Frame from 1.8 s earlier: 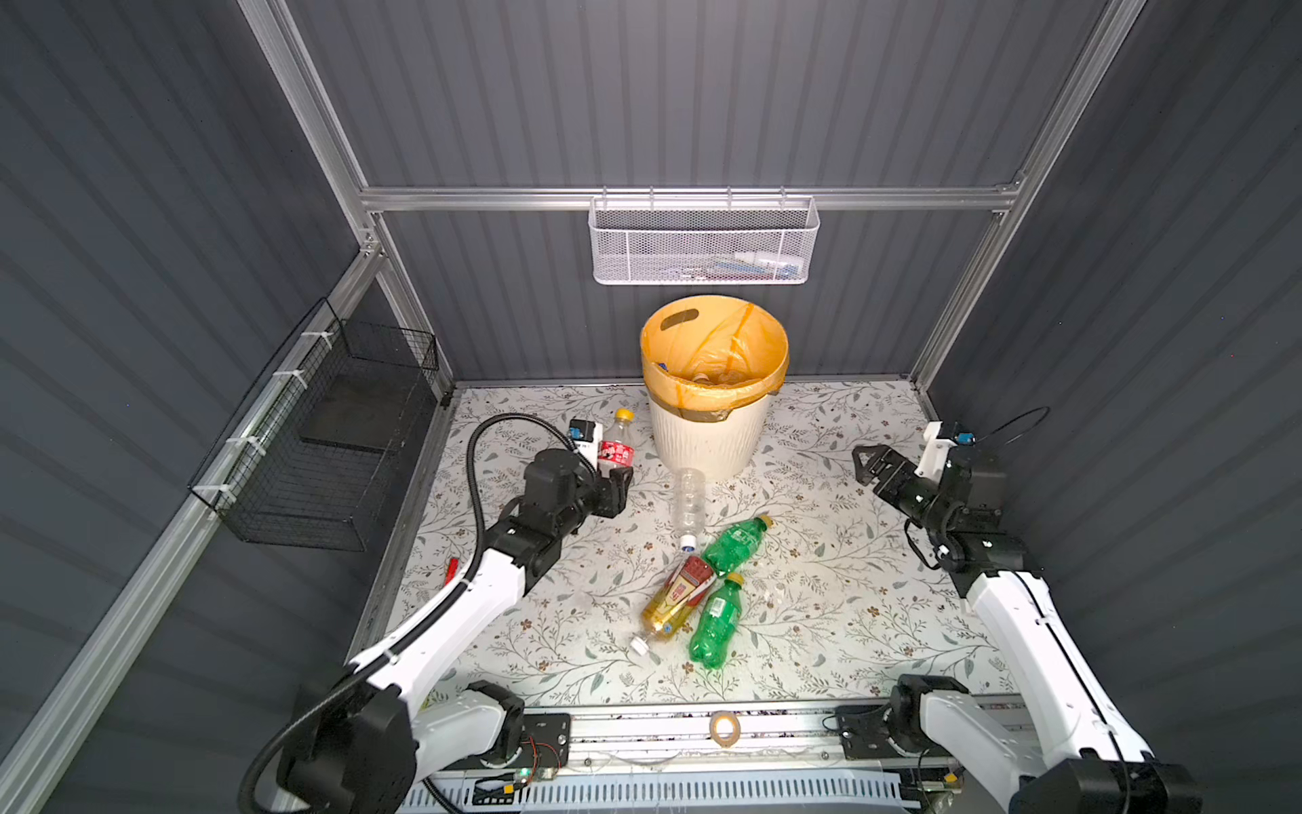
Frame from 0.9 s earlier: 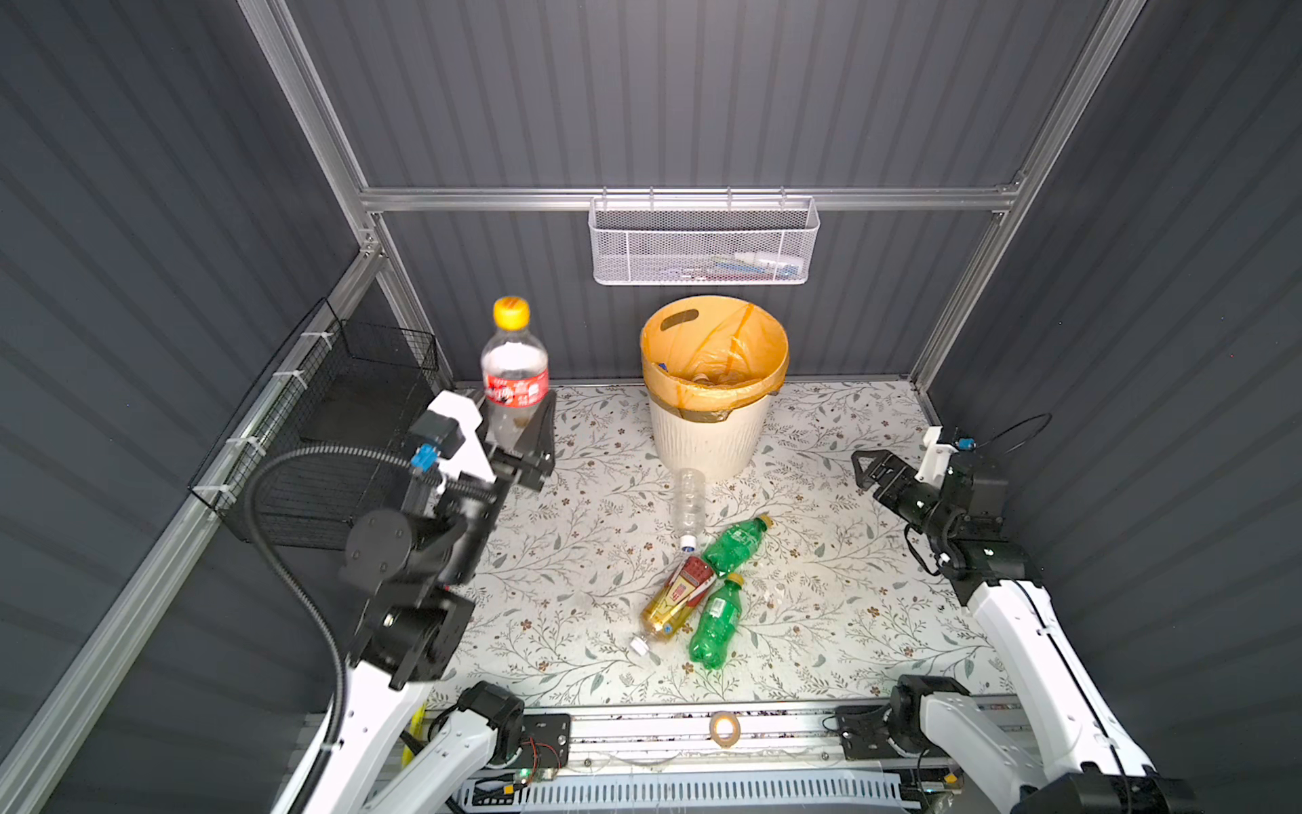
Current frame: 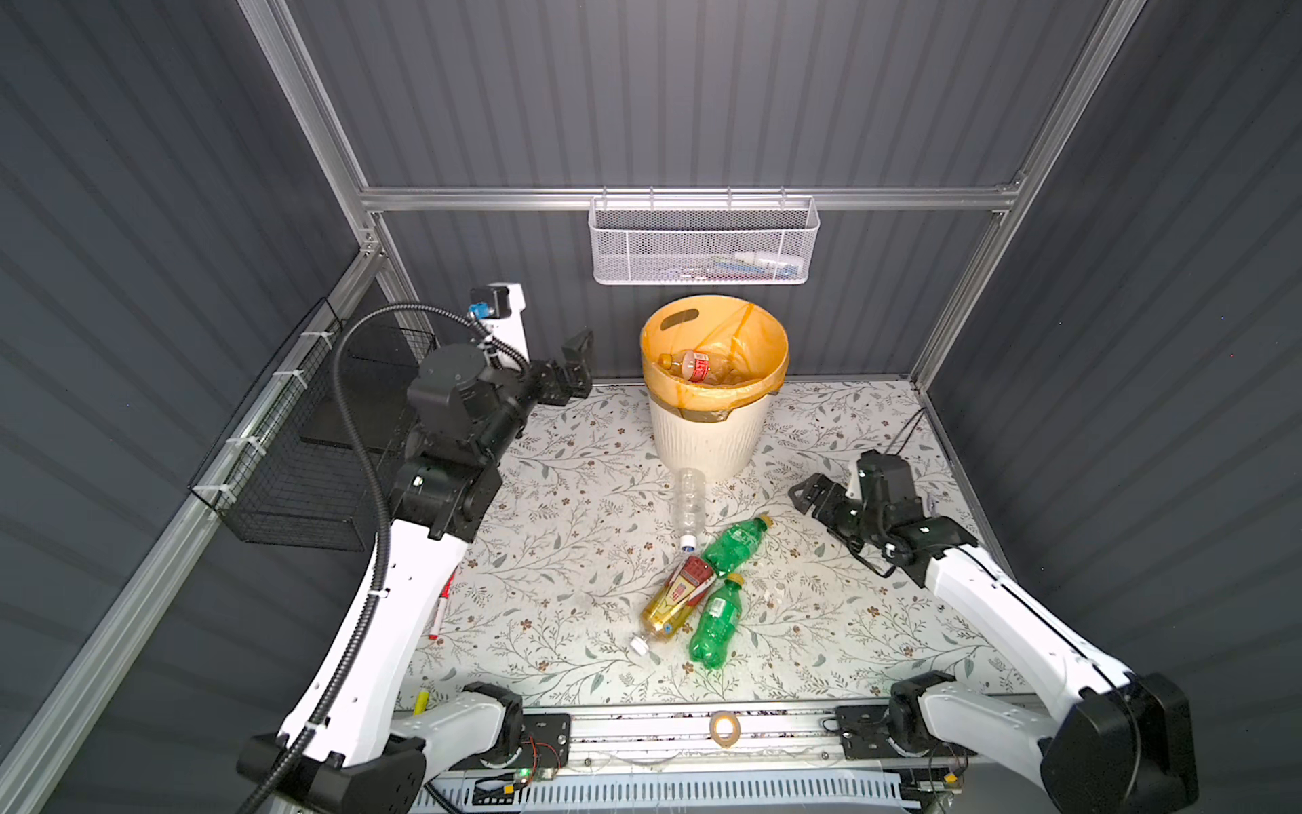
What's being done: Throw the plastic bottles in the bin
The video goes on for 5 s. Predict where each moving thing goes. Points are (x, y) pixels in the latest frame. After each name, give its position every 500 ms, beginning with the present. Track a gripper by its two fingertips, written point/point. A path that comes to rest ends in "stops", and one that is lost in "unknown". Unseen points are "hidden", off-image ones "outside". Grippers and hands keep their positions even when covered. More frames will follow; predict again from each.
green plastic bottle: (716, 623) (716, 623) (718, 629) (738, 631) (796, 603) (813, 593) (813, 593) (820, 586) (873, 484) (972, 460) (747, 372)
left gripper: (590, 332)/(576, 360) (588, 448)/(586, 482) (594, 462)/(592, 497) (597, 464)/(595, 498) (601, 464)/(599, 499) (602, 462)/(600, 497) (603, 464)/(600, 497) (604, 466)/(600, 501) (625, 488)/(616, 523) (643, 523)/(629, 560) (660, 548)/(644, 585)
right gripper: (791, 488)/(802, 511) (753, 515)/(738, 539) (720, 584)/(712, 615) (727, 608)/(751, 620) (785, 578)/(813, 600) (800, 565)/(826, 591) (793, 570)/(820, 596) (804, 570)/(830, 594) (848, 484)/(863, 519) (938, 452)/(962, 484) (785, 345)/(798, 381)

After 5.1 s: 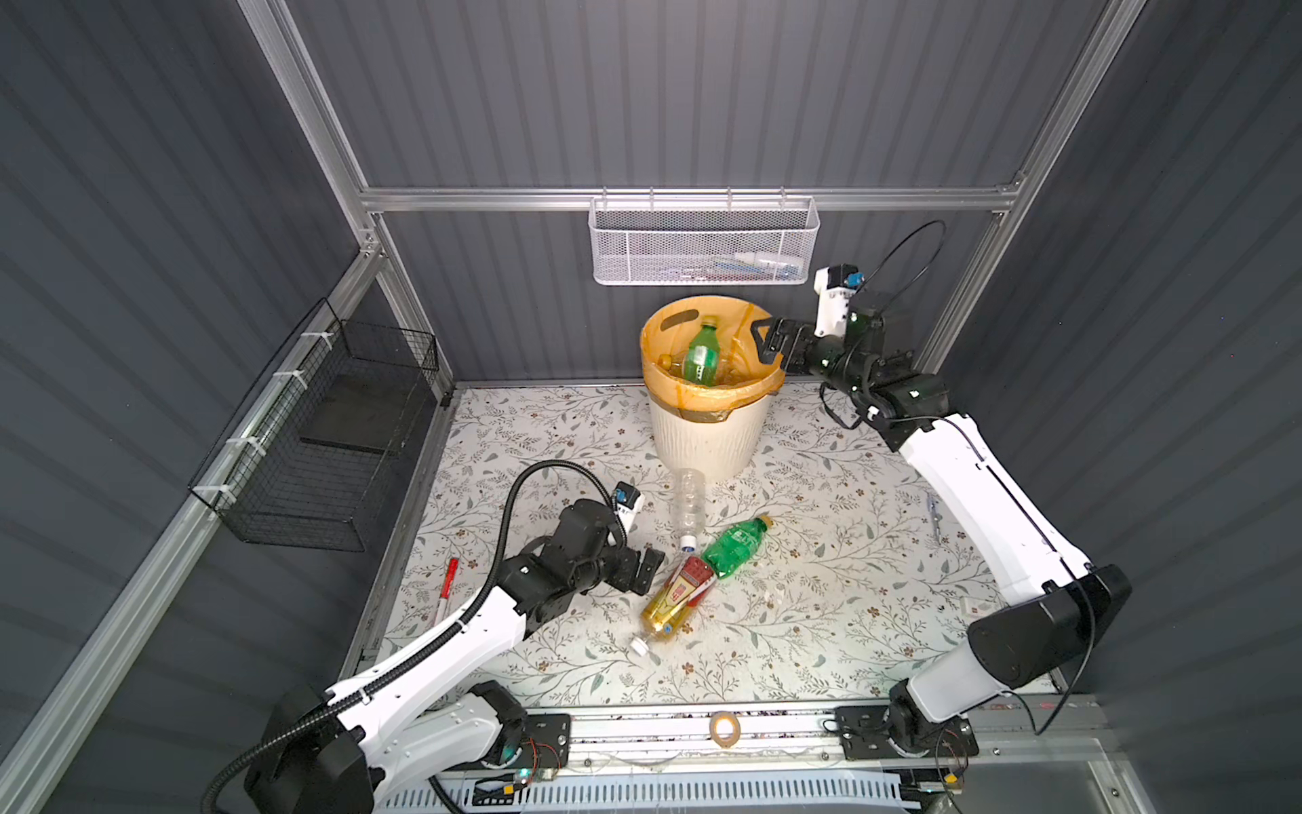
green plastic bottle: (702, 354) (718, 342) (747, 366) stops
amber tea bottle with red label: (675, 600) (675, 600) (675, 600) (676, 599) (668, 562) (621, 488) (603, 427) (685, 381) (716, 364) (706, 364) (704, 364)
left gripper: (663, 554)/(647, 590) (681, 588)/(663, 621) (696, 615)/(671, 645) (695, 610)/(670, 640) (681, 573)/(654, 587) (641, 505)/(599, 498) (625, 429)/(575, 437) (681, 352)/(661, 383) (645, 351)/(643, 385) (602, 425)/(606, 461) (594, 442)/(598, 477)
right gripper: (755, 324)/(765, 360) (854, 374)/(859, 409) (869, 427)/(871, 460) (865, 433)/(869, 467) (862, 442)/(867, 474) (852, 454)/(858, 484) (845, 465)/(851, 492) (836, 469)/(843, 497) (799, 483)/(806, 509) (764, 496)/(755, 521) (736, 509)/(734, 534)

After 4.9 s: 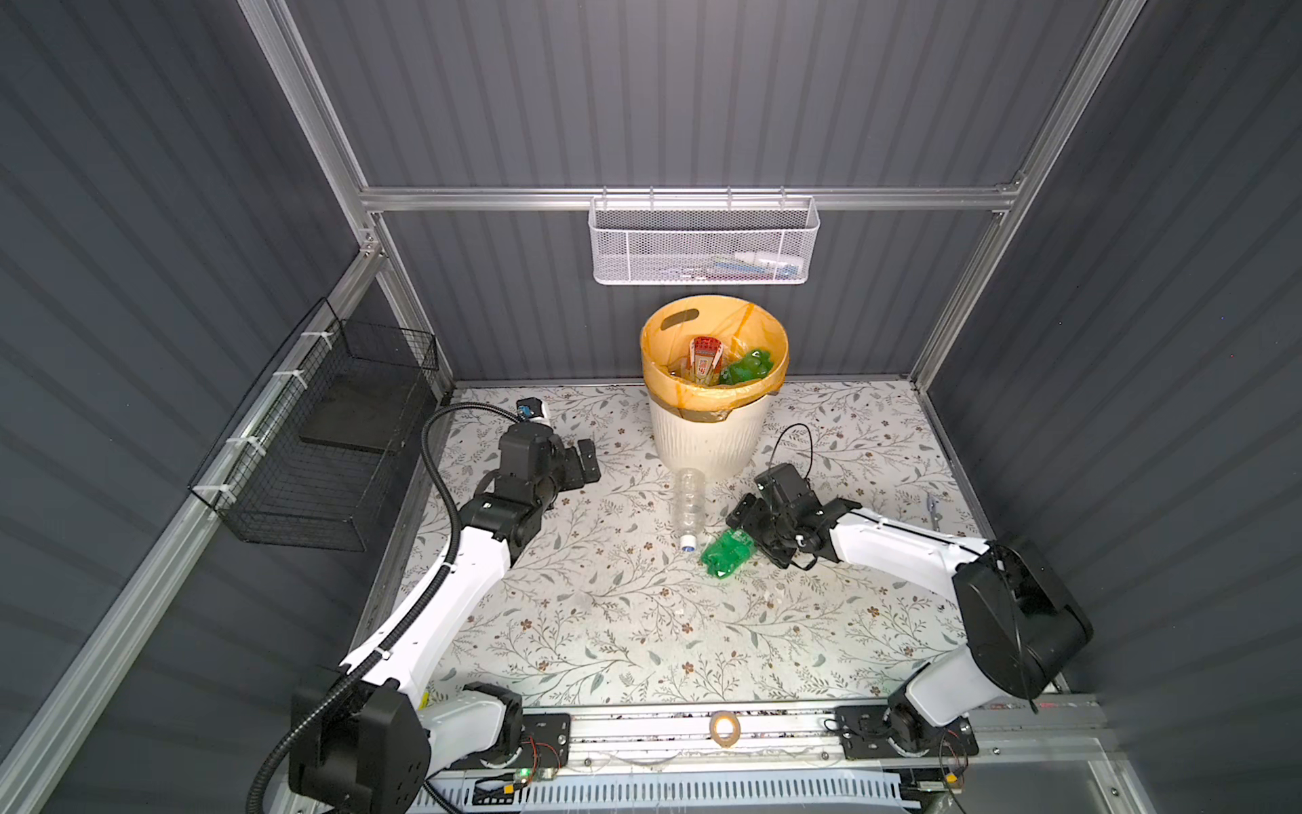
green plastic bottle: (734, 545) (732, 545) (726, 543) (725, 542) (722, 541) (722, 541) (741, 531) (812, 485) (896, 470) (886, 498) (788, 499)
left gripper: (594, 442)/(598, 476) (592, 446)/(598, 480) (592, 446)/(598, 480) (594, 446)/(600, 480) (594, 450)/(600, 484) (594, 450)/(601, 485) (598, 454)/(603, 488) (610, 465)/(609, 498) (631, 481)/(626, 516) (658, 503)/(650, 537) (671, 511)/(663, 545)
right gripper: (738, 507)/(732, 531) (728, 519)/(740, 547) (736, 515)/(738, 545) (738, 511)/(737, 540) (734, 513)/(731, 541) (735, 513)/(729, 542) (755, 508)/(754, 536) (817, 474)/(827, 506) (908, 450)/(920, 482) (936, 411)/(955, 425) (863, 376)/(859, 412)

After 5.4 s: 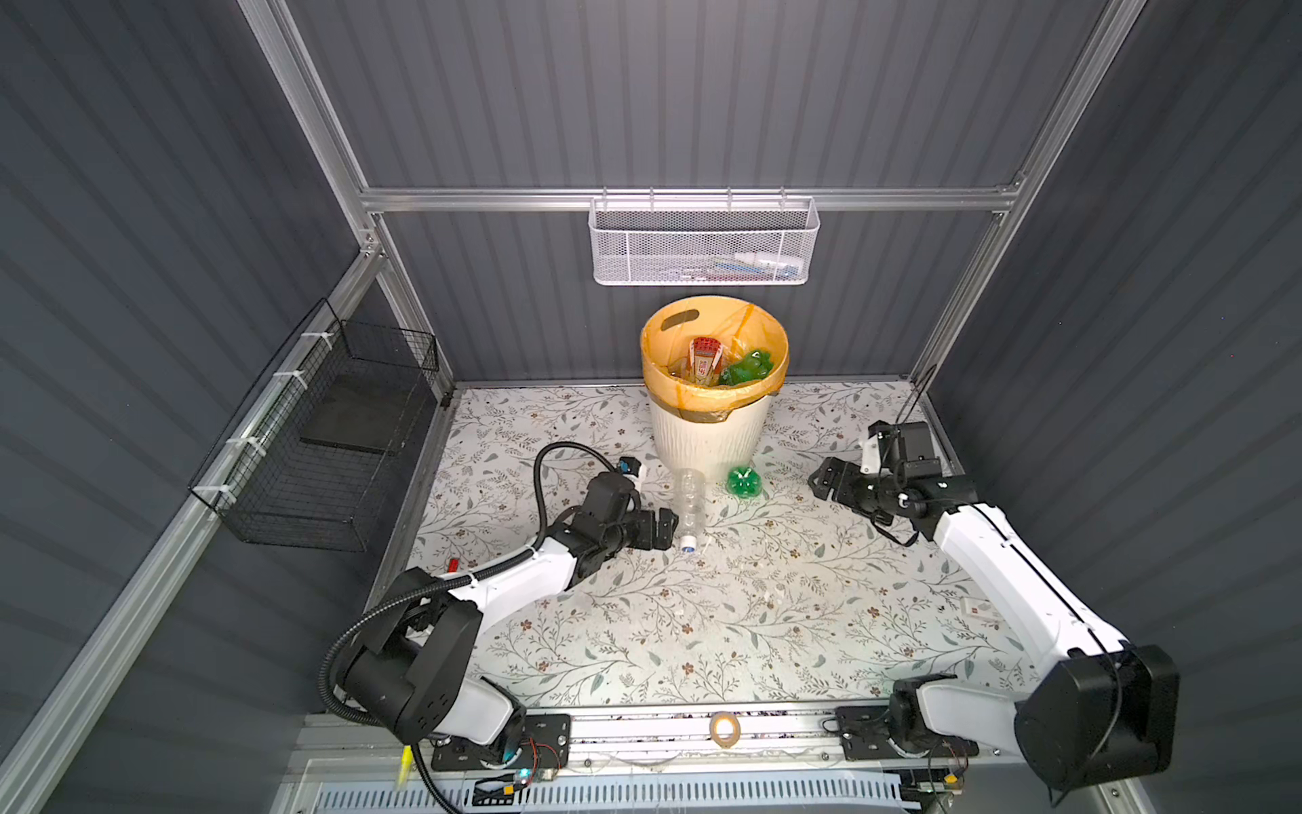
green plastic bottle: (743, 482) (714, 533) (710, 534) (711, 535) (726, 534) (734, 532) (764, 507) (814, 467) (906, 437) (812, 283) hidden
right gripper: (822, 462)/(812, 490) (779, 470)/(763, 495) (730, 497)/(719, 525) (712, 499)/(703, 528) (724, 503)/(719, 532) (730, 505)/(730, 535) (759, 491)/(765, 523) (806, 468)/(820, 504) (894, 442)/(922, 467) (809, 280)/(824, 326) (834, 335)/(843, 377)

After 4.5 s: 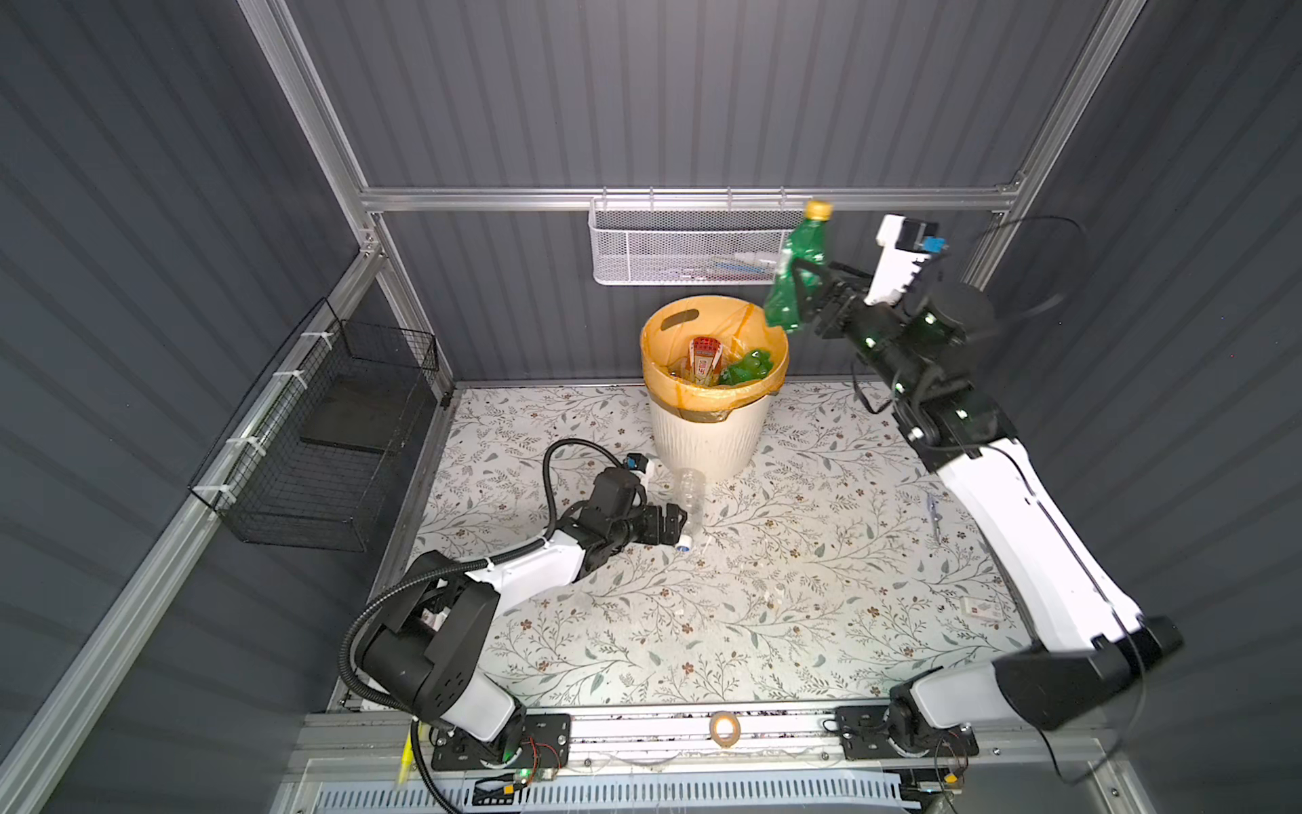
amber tea bottle with red label: (704, 364) (696, 364) (692, 364) (692, 364) (692, 364) (692, 364) (692, 364) (692, 364) (682, 369) stops
clear unlabelled bottle: (688, 507) (688, 507) (688, 507) (688, 507) (684, 507) (655, 493) (590, 448) (678, 379) (709, 355) stops
left gripper: (686, 509)/(675, 541) (688, 509)/(678, 541) (696, 503)/(686, 535) (703, 497)/(695, 526) (700, 500)/(690, 529) (675, 492)/(647, 499) (614, 460)/(572, 460) (685, 374)/(662, 402) (643, 349)/(637, 389) (571, 459)/(557, 477) (557, 509)/(542, 516)
right gripper: (795, 263)/(808, 311) (837, 340)/(845, 382) (862, 397)/(867, 435) (873, 422)/(876, 457) (875, 431)/(879, 465) (866, 446)/(872, 478) (856, 460)/(863, 490) (855, 461)/(861, 492) (849, 468)/(856, 497) (864, 486)/(859, 513) (878, 503)/(864, 530)

